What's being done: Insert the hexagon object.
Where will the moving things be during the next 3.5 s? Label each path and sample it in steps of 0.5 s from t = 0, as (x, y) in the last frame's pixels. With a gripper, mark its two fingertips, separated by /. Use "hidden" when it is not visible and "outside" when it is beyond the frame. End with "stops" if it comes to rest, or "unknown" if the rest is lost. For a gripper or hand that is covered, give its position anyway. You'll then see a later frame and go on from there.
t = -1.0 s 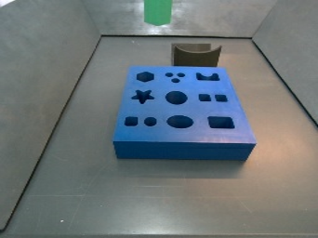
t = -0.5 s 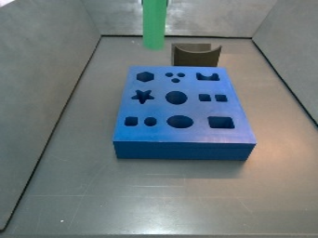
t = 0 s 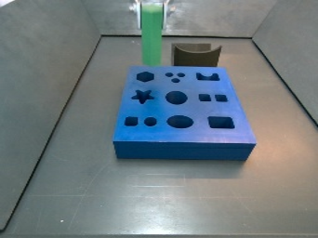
green hexagonal peg: (152, 35) (147, 48) (143, 54) (144, 54) (145, 54) (144, 55) (143, 59) (142, 73)
gripper: (162, 28)/(142, 28) (157, 46)/(139, 46) (150, 46)/(132, 47) (154, 47)/(136, 47) (154, 47)/(136, 47) (153, 47)/(135, 48) (151, 53)/(134, 53) (151, 70)/(134, 70)

